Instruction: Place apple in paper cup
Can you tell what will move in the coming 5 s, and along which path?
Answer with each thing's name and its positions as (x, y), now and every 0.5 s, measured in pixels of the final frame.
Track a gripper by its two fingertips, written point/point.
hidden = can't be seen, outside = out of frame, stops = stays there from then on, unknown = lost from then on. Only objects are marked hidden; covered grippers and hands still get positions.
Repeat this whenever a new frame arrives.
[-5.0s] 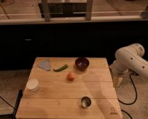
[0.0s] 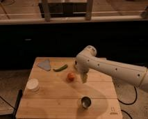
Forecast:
robot's right gripper: (83, 82)/(77, 69) (82, 82)/(75, 69) (82, 81)/(74, 69) (81, 81)/(73, 69) (80, 81)/(72, 69) (80, 81)/(72, 69) (80, 81)/(72, 70) (80, 81)/(71, 70) (79, 82)/(71, 71) stops

